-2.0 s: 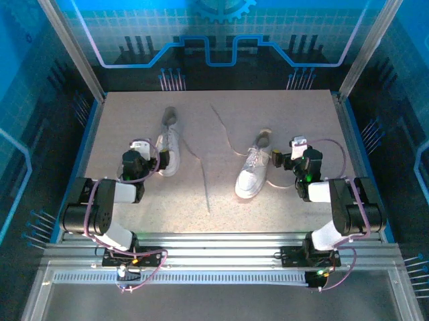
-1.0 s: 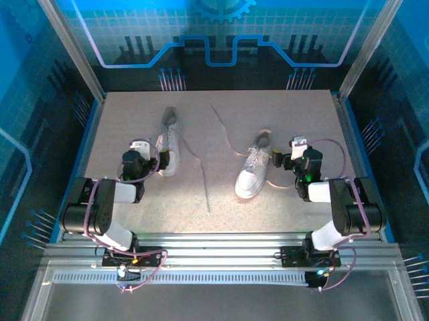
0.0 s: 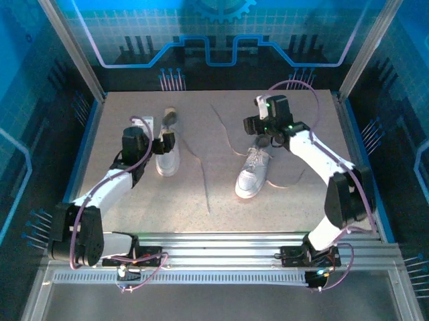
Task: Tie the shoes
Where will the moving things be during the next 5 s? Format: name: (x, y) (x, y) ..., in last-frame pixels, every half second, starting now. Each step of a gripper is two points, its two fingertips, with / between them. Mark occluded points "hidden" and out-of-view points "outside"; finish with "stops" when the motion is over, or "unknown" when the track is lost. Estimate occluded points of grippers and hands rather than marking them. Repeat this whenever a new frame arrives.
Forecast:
white sneaker: (253, 166) (250, 168) (246, 170) (241, 171) stops
white shoelace: (255, 156) (252, 158) (250, 159) (248, 160) (246, 160) (245, 160) (249, 161) (260, 163) (261, 170) (256, 175) (248, 179)
robot's left gripper: (150, 133)/(170, 134) (159, 146)/(177, 146) (183, 140)/(195, 139) (211, 123)/(222, 123) (220, 133)/(230, 134) (215, 136)/(215, 137) (206, 111)/(206, 111) (242, 144)/(242, 144) (267, 178)/(272, 185) (227, 149)/(241, 160) (192, 163)/(205, 165)
robot's right gripper: (248, 122)/(265, 118) (248, 147)/(254, 146) (229, 153)/(240, 151) (254, 150)/(270, 149) (286, 173)/(305, 178) (283, 175)/(298, 179) (288, 173)/(288, 173) (308, 144)/(308, 144) (306, 137)/(306, 137) (272, 149)/(272, 149) (228, 172)/(228, 172)

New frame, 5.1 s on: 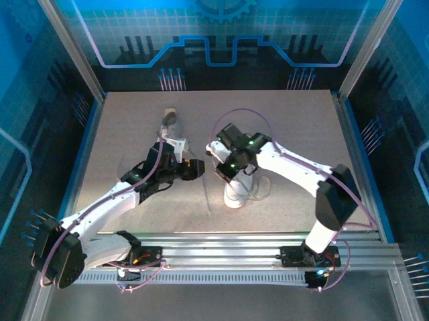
robot's left gripper: (191, 163)/(204, 164) (181, 174)/(192, 172) (204, 179)/(210, 177) (209, 181)/(214, 180) (209, 175)/(209, 175) (220, 164)/(220, 165) (222, 167)/(222, 167) (228, 172)/(228, 172) (237, 164)/(237, 164) stops
robot's right gripper: (221, 173)/(221, 173) (208, 175)/(215, 170) (233, 169)/(240, 166) (244, 174)/(251, 171) (243, 173)/(250, 171) (237, 180)/(245, 178) (241, 178)/(241, 178) (242, 173)/(242, 173) (235, 174)/(235, 174) (244, 161)/(250, 161) (241, 160)/(247, 161)

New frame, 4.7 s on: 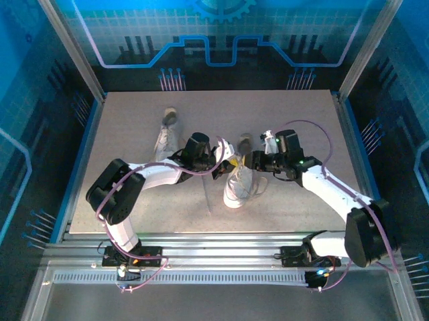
white shoelace: (245, 178) (245, 178) (245, 178) (245, 176) (245, 174) (245, 173) (241, 170) (241, 169) (240, 169) (238, 164) (237, 159)
robot's left gripper: (238, 164)/(238, 165) (238, 164)/(238, 164) (238, 164)/(238, 165) (233, 163)/(235, 168) (228, 157)/(231, 166) (242, 162)/(242, 162) (226, 143)/(226, 143) (226, 145)/(226, 146) (223, 145)/(224, 145) (206, 130)/(206, 130) (151, 118)/(151, 118)
robot's right gripper: (244, 160)/(250, 161) (241, 160)/(247, 161) (239, 159)/(241, 159) (243, 154)/(243, 154) (242, 142)/(242, 142) (240, 145)/(241, 145) (266, 169)/(276, 169) (263, 179)/(272, 180) (267, 181)/(267, 181) (296, 159)/(296, 159) (313, 157)/(313, 157)

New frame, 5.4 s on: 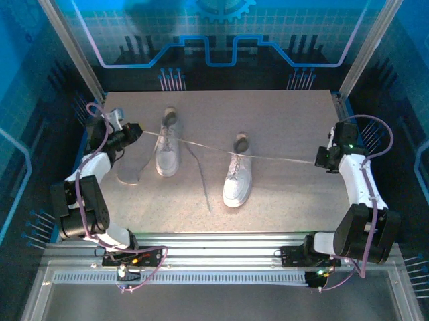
white shoelace: (235, 155) (238, 157) (238, 158) (239, 161) (240, 166) (242, 169) (244, 171) (244, 170) (243, 167) stops
robot's left gripper: (142, 127)/(142, 127) (145, 138)/(145, 138) (144, 141)/(144, 141) (140, 147)/(140, 147) (177, 159)/(177, 159) (170, 160)/(180, 162) (200, 177)/(206, 182) (203, 182)/(203, 182) (205, 162)/(205, 162) (202, 159)/(202, 159) (199, 159)/(199, 159)
robot's right gripper: (326, 161)/(326, 161) (339, 161)/(339, 161) (342, 161)/(342, 161) (335, 163)/(335, 163) (309, 155)/(310, 155) (295, 158)/(306, 158) (271, 165)/(281, 164) (267, 166)/(277, 164) (244, 160)/(253, 155) (220, 164)/(225, 153) (211, 156)/(211, 156)

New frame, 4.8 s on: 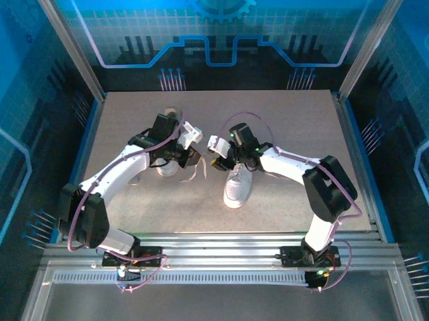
robot's left gripper: (201, 158)/(201, 158) (195, 158)/(200, 161) (215, 152)/(218, 157) (225, 147)/(227, 151) (230, 148)/(231, 149) (230, 148)/(230, 148) (225, 147)/(225, 147) (223, 147)/(223, 147) (227, 144)/(229, 150) (235, 143)/(237, 150) (238, 148)/(238, 149)
robot's right gripper: (213, 162)/(217, 152) (218, 146)/(218, 146) (229, 148)/(229, 148) (232, 147)/(232, 147) (233, 146)/(233, 146) (234, 152)/(238, 146) (229, 150)/(233, 144) (231, 145)/(231, 145) (239, 144)/(239, 144) stops

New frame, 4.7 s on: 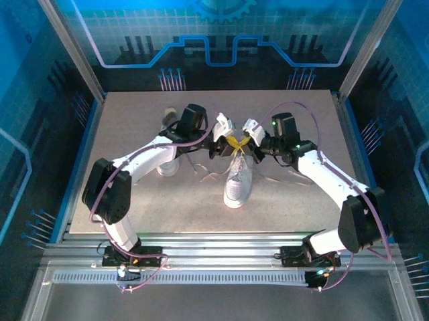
white shoelace: (247, 165) (247, 165) (247, 165) (247, 165) (247, 166) (248, 163) (240, 158) (226, 161) stops
robot's left gripper: (238, 146)/(239, 149) (238, 148)/(238, 149) (238, 146)/(238, 146) (236, 148)/(236, 148) (236, 149)/(236, 149) (234, 149)/(234, 150) (233, 159)/(233, 159) (232, 162)/(232, 162) (233, 152)/(233, 152) (238, 143)/(238, 143) (238, 144)/(238, 144)
robot's right gripper: (240, 145)/(240, 145) (241, 148)/(244, 143) (271, 157)/(282, 154) (295, 175)/(309, 179) (294, 180)/(306, 184) (302, 174)/(302, 174) (250, 106)/(250, 106) (213, 133)/(218, 132) (239, 142)/(249, 136) (233, 156)/(242, 145) (235, 147)/(235, 146)

